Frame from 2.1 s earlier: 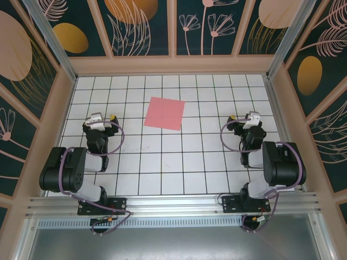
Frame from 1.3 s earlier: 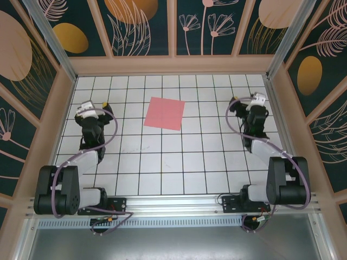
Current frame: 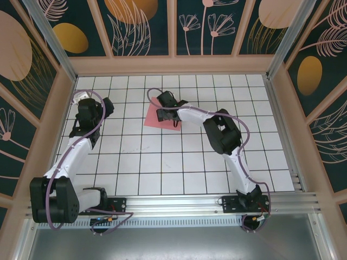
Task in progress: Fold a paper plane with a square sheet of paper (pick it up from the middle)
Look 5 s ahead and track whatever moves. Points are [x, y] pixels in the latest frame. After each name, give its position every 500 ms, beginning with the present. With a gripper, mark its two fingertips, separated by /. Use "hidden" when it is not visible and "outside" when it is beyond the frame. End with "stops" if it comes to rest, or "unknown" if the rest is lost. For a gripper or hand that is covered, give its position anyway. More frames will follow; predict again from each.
pink square sheet of paper: [164, 113] [185, 135] [187, 139] [191, 147] [196, 154] [197, 154] [197, 154] [197, 154] [193, 149] [176, 135] [181, 133]
robot's left gripper: [88, 111]/[105, 102] [88, 111]/[105, 102] [89, 111]/[106, 102] [89, 111]/[107, 102] [92, 112]/[109, 102] [94, 112]/[111, 103] [95, 113]/[111, 104] [94, 113]/[111, 104] [97, 113]/[114, 104] [116, 115]/[129, 107] [134, 117]/[145, 109]
robot's right gripper: [164, 116]/[180, 112] [183, 137]/[200, 130] [169, 121]/[181, 122] [166, 125]/[176, 126] [170, 147]/[181, 145] [180, 142]/[199, 142] [185, 151]/[204, 151] [187, 153]/[203, 153] [189, 150]/[196, 150] [173, 133]/[176, 133] [182, 130]/[189, 132]

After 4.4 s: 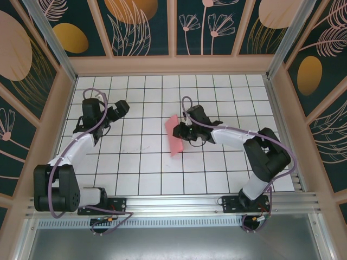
pink square sheet of paper: [175, 135] [181, 133] stops
robot's left gripper: [113, 113]/[126, 105] [132, 118]/[144, 109] [141, 118]/[150, 110] [158, 125]/[163, 121] [164, 126]/[166, 124] [165, 125]/[167, 123] [166, 123]/[168, 121] [168, 124]/[170, 122] [171, 124]/[172, 123] stops
robot's right gripper: [174, 134]/[176, 135] [180, 130]/[186, 132] [183, 130]/[192, 132] [182, 131]/[192, 133] [182, 132]/[192, 133] [181, 133]/[192, 133] stops

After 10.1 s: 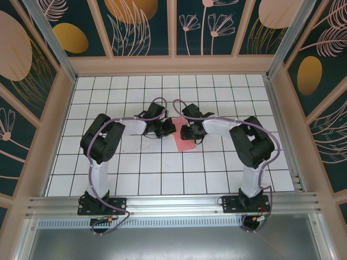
robot's right gripper: [185, 138]/[192, 138] [184, 135]/[193, 135] [186, 128]/[188, 128] [182, 132]/[183, 132] [187, 132]/[187, 132] [192, 130]/[192, 130] [182, 129]/[183, 129] [188, 126]/[189, 127] [183, 118]/[183, 118] [183, 120]/[183, 121] [189, 113]/[189, 114]

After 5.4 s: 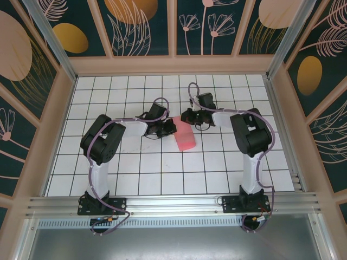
pink square sheet of paper: [183, 132] [183, 132] [183, 132] [184, 132] [184, 132] [184, 132] [184, 132] [184, 132] [182, 132] [180, 132] [175, 133]
robot's left gripper: [174, 131]/[174, 131] [174, 131]/[175, 131] [174, 131]/[174, 131] [174, 131]/[174, 131] [174, 131]/[174, 131] [174, 131]/[174, 131] [174, 131]/[174, 131] [174, 131]/[174, 131] [172, 123]/[174, 122] [156, 117]/[162, 115] [149, 123]/[155, 120]
robot's right gripper: [181, 119]/[181, 119] [184, 116]/[184, 116] [189, 117]/[189, 117] [185, 138]/[185, 138] [191, 143]/[191, 143] [195, 139]/[196, 139] [187, 136]/[187, 136] [197, 143]/[197, 143] [197, 134]/[201, 135] [190, 137]/[196, 138] [178, 144]/[181, 145]

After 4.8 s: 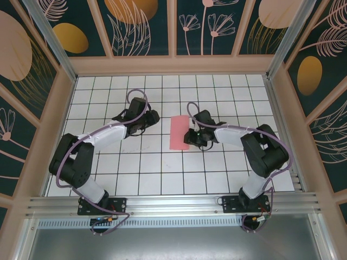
pink square sheet of paper: [179, 132] [172, 131] stops
robot's left gripper: [150, 120]/[156, 117] [148, 126]/[154, 123] [163, 128]/[164, 127] [170, 137]/[170, 137] [172, 138]/[173, 137] [175, 137]/[175, 137] [173, 140]/[173, 140] stops
robot's right gripper: [186, 141]/[189, 142] [168, 142]/[171, 143] [182, 131]/[182, 132] [179, 135]/[179, 135] [178, 135]/[178, 135] [177, 136]/[178, 136] [178, 136]/[178, 136] [188, 128]/[188, 128] [184, 122]/[184, 122] [183, 131]/[183, 131] [193, 122]/[193, 122]

